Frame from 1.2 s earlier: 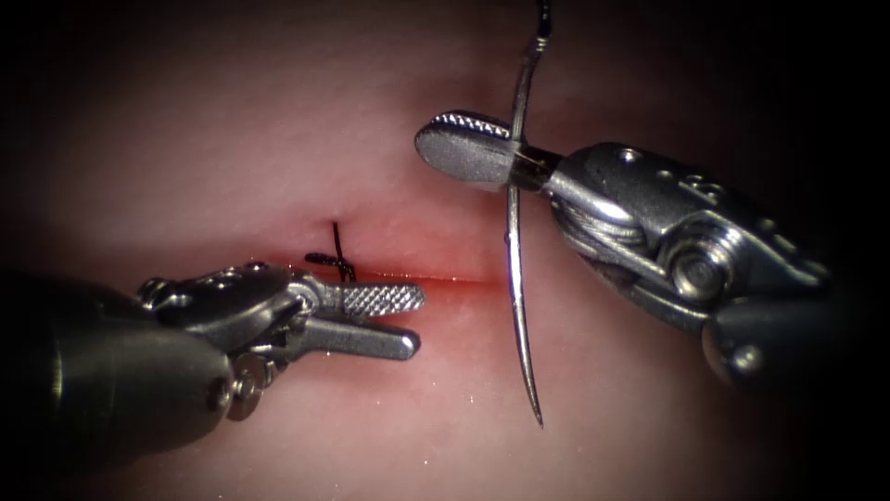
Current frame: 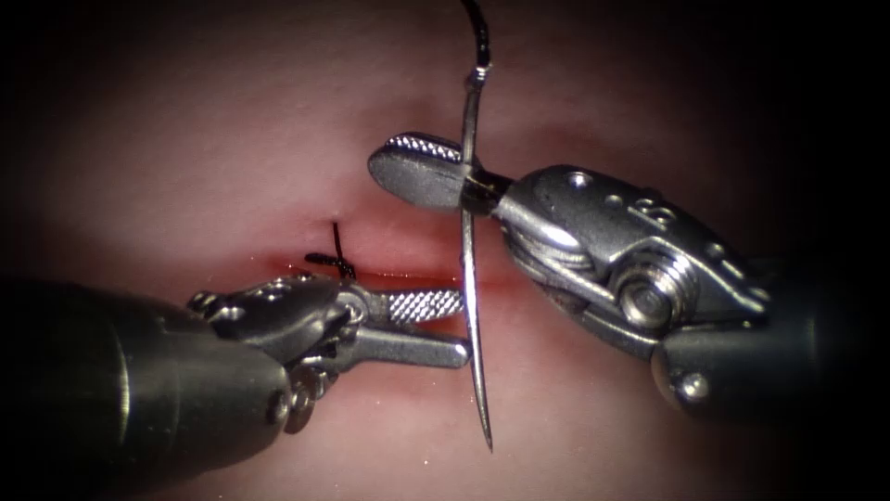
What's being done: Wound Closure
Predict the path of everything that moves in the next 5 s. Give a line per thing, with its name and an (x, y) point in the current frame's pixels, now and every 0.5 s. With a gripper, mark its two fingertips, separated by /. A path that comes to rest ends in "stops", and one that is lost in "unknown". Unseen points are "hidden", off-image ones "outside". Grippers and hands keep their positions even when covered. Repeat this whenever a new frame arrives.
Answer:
curved suture needle: (467, 257) (457, 270) (445, 284) (434, 289) (423, 289) (412, 288) (408, 289) (410, 291) (410, 292) (416, 293) (429, 292)
black suture thread: (480, 31) (464, 36) (471, 47) (474, 50) (461, 46) (449, 42) (446, 40) (450, 39) (449, 39) (450, 40) (459, 38)
left gripper: (462, 301)/(469, 354) (468, 294)/(479, 344) (474, 298)/(482, 326) (469, 307)/(474, 319) (457, 314)/(462, 322) (445, 320)/(450, 326) (441, 326)/(445, 330) (442, 332)/(445, 336) (442, 336)/(445, 340) (440, 331)/(436, 329) (433, 318)/(420, 323)
right gripper: (381, 143)/(369, 163) (371, 152)/(358, 171) (363, 161)/(349, 180) (368, 163)/(349, 191) (379, 160)/(353, 206) (389, 157)/(357, 221) (391, 155)/(357, 222) (386, 153)/(353, 213) (374, 163)/(354, 200) (373, 173)/(362, 196) (385, 175)/(376, 200)

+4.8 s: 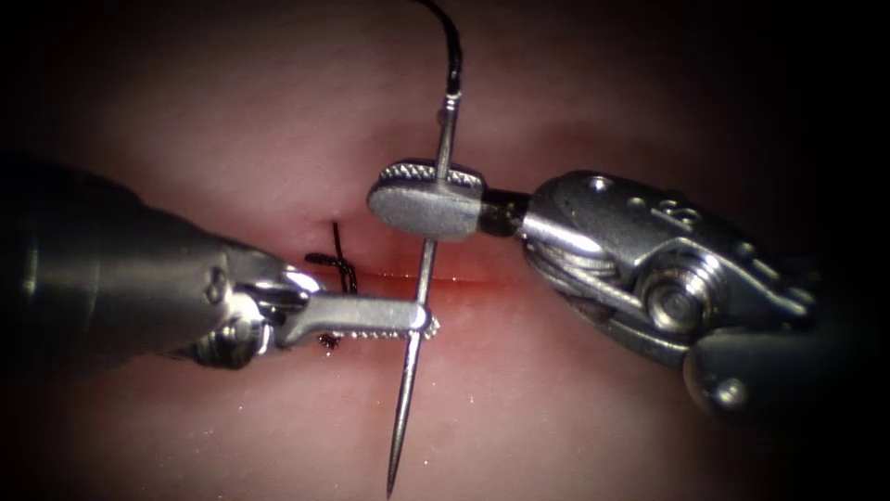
curved suture needle: (423, 294) (439, 289) (455, 289) (484, 291) (509, 298) (523, 301) (524, 301) (524, 289) (516, 266) (508, 242) (503, 228)
black suture thread: (452, 40) (469, 35) (488, 32) (505, 25) (520, 33) (531, 50) (506, 47) (494, 53) (487, 49) (480, 44) (476, 42)
left gripper: (438, 326)/(427, 317) (426, 306)/(409, 331) (406, 280)/(399, 342) (379, 265)/(378, 366) (348, 262)/(352, 381) (307, 249)/(317, 370) (307, 248)/(318, 367) (311, 256)/(323, 369) (317, 262)/(329, 373) (322, 268)/(334, 377) (325, 271)/(338, 380)
right gripper: (378, 175)/(369, 199) (396, 175)/(387, 200) (413, 173)/(403, 198) (443, 176)/(435, 198) (467, 182)/(459, 205) (478, 178)/(471, 203) (485, 178)/(476, 205) (483, 159)/(474, 192) (473, 134)/(465, 167) (463, 109)/(455, 143) (458, 95)/(449, 128)

